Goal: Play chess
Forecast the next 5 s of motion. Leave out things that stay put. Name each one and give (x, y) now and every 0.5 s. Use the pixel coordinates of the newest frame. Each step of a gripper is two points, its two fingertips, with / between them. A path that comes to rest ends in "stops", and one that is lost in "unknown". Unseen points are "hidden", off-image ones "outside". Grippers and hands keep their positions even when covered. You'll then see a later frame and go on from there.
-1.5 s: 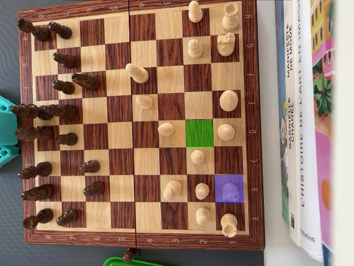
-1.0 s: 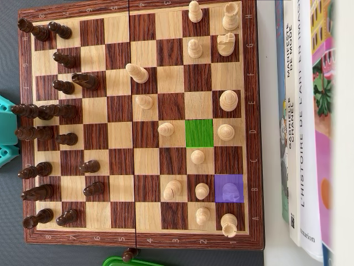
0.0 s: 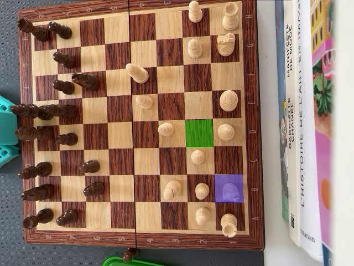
gripper: outside outside outside outside outside outside (116, 184)/(114, 195) (135, 182)/(133, 191) (179, 187)/(178, 195) (219, 192)/(217, 199) (232, 191)/(231, 198)

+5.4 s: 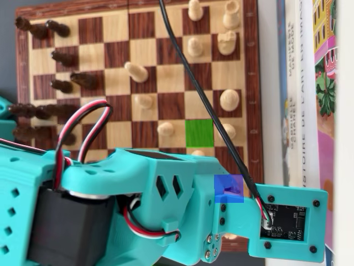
white knight chess piece: (230, 192) (230, 192) (230, 192) (230, 192) (230, 192) (231, 193) (221, 193) hidden hidden hidden hidden
gripper: (237, 189)/(236, 196) (238, 187)/(237, 193) (238, 185)/(237, 191) (237, 185)/(237, 189) (237, 187)/(237, 187) (240, 190)/(240, 190) (229, 192)/(229, 192) (193, 146)/(193, 146) (185, 123)/(185, 123) (196, 123)/(196, 124) (193, 124)/(193, 124)

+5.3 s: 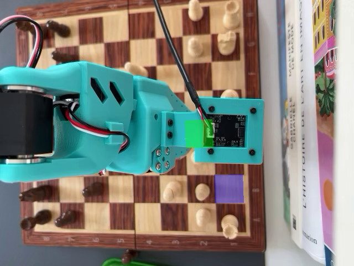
gripper: (196, 124)/(196, 125) (195, 126)/(195, 126) (200, 125)/(200, 126) (201, 125)/(200, 130) (201, 125)/(200, 131) (183, 123)/(182, 130) (132, 129)/(132, 136) (107, 128)/(107, 135) (114, 117)/(114, 125) (88, 106)/(88, 116) (11, 97)/(12, 111)

